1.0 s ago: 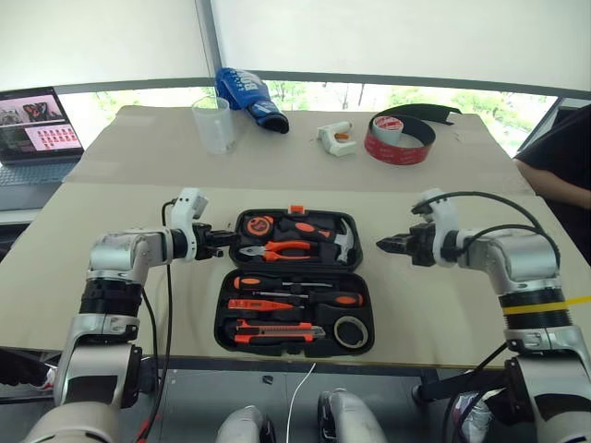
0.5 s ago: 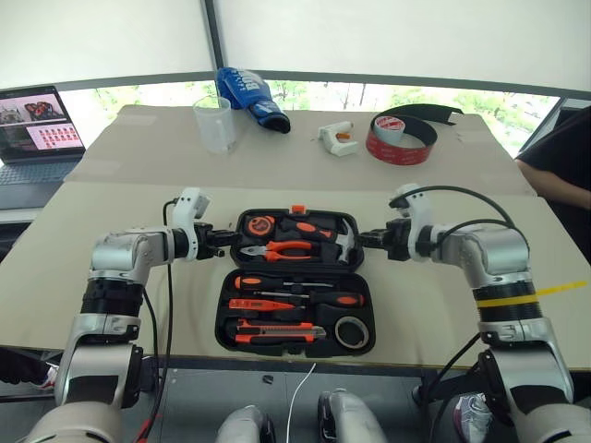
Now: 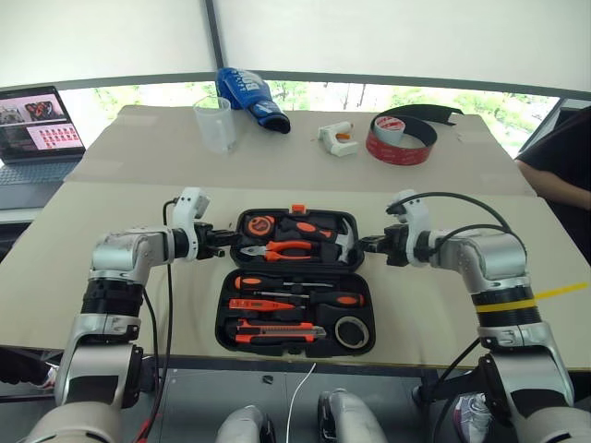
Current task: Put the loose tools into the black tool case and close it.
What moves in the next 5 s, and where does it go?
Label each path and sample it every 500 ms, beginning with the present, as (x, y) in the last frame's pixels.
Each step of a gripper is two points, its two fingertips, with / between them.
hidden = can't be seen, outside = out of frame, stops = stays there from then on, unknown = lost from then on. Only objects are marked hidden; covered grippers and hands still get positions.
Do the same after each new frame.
black tool case: (295, 284) (304, 257) (310, 270) (308, 282) (308, 282) (301, 255) (296, 243) (291, 256) (292, 263) (293, 269) (308, 277)
left gripper: (243, 236)/(239, 242) (235, 173)/(240, 178) (230, 248)/(227, 252) (252, 233)/(248, 239) (247, 232)/(244, 238) (241, 207)/(240, 212) (231, 199)/(234, 205) (216, 220)/(224, 228) (230, 229)/(235, 236) (245, 239)/(245, 244) (261, 256)/(260, 258)
right gripper: (356, 241)/(357, 246) (356, 207)/(357, 213) (362, 230)/(364, 236) (358, 236)/(360, 242) (358, 238)/(360, 243) (362, 222)/(363, 227) (365, 220)/(362, 226) (368, 246)/(358, 255) (360, 262)/(354, 269) (353, 279)/(351, 283) (370, 272)/(371, 275)

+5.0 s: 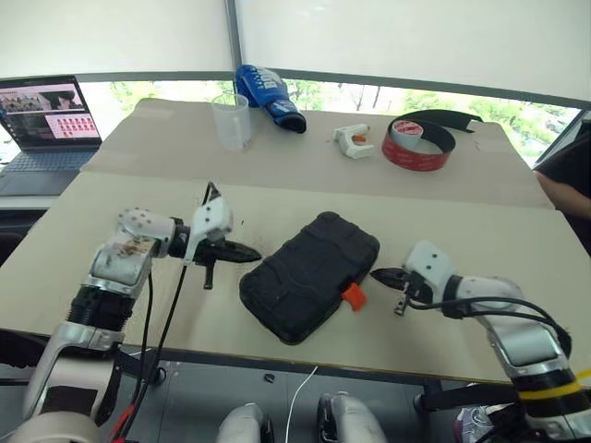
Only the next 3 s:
left gripper: (261, 256)/(260, 258) (293, 265)/(291, 268) (301, 268)/(299, 272) (302, 266)/(300, 270) (302, 264)/(300, 268) stops
right gripper: (370, 272)/(371, 275) (367, 301)/(368, 305) (355, 304)/(356, 307) (349, 304)/(350, 307) (345, 304)/(346, 307) (340, 290)/(341, 294) (344, 290)/(345, 293)

